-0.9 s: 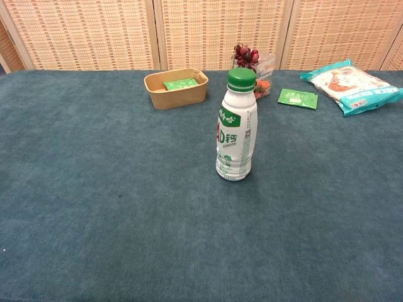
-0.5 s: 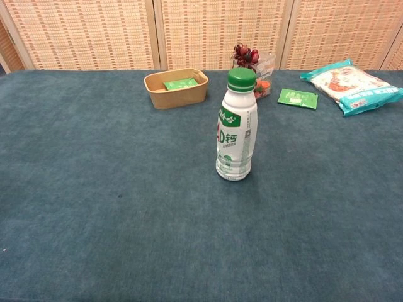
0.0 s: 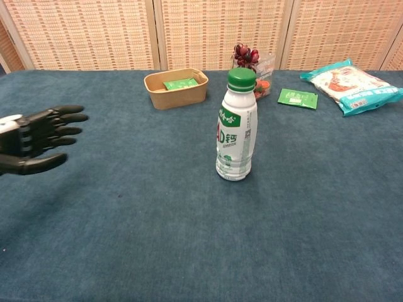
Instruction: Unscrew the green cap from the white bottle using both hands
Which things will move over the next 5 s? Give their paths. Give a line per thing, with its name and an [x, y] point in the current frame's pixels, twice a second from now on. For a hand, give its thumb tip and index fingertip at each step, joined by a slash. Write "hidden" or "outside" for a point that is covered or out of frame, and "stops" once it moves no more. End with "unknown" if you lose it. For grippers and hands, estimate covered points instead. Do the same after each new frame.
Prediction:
white drink bottle: [237, 133] [237, 133] [237, 133] [239, 134] [235, 137] [225, 137] [221, 142] [220, 145] [219, 145] [220, 146] [221, 147]
green bottle cap: [242, 78] [242, 78] [242, 78] [247, 80] [242, 81] [231, 79] [228, 84] [227, 87] [226, 87] [228, 89] [230, 91]
left hand: [66, 157]/[84, 108] [184, 150]/[183, 109] [234, 138]/[228, 97] [253, 134]/[247, 100] [252, 134]/[244, 105] [242, 133]/[234, 104] [238, 139]/[229, 108] [237, 142]/[229, 112] [236, 143]/[229, 115] [238, 145]/[230, 116] [241, 149]/[232, 119]
right hand: outside outside outside outside [385, 82]/[331, 4] [350, 91]/[296, 30] [322, 105]/[268, 59] [307, 121]/[256, 81] [292, 122]/[243, 84] [280, 124]/[232, 80] [268, 132]/[216, 85]

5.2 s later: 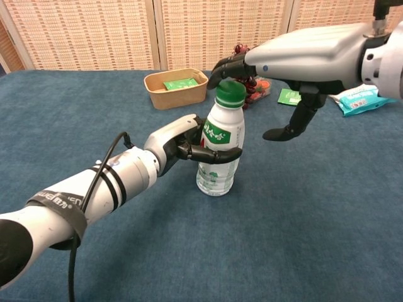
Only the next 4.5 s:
white drink bottle: [222, 148] [221, 148] [221, 148] [220, 147] [219, 148] [221, 149] [222, 150] [222, 150] [214, 145] [199, 136]
green bottle cap: [231, 92] [230, 94] [230, 93] [229, 91] [227, 92] [230, 93] [233, 95] [235, 93] [249, 119] [293, 157]
left hand: [242, 150]/[233, 121] [241, 155]/[233, 123] [241, 155]/[233, 123] [239, 154]/[232, 122] [239, 156]/[231, 123] [240, 159]/[233, 124] [241, 162]/[234, 126] [241, 163]/[235, 127] [233, 161]/[226, 124] [216, 156]/[215, 108]
right hand: [263, 136]/[209, 87] [271, 109]/[219, 57] [279, 129]/[225, 79] [260, 130]/[198, 75] [269, 115]/[220, 69] [262, 121]/[217, 83] [250, 116]/[211, 82] [240, 108]/[216, 85] [268, 102]/[252, 85] [324, 104]/[291, 61]

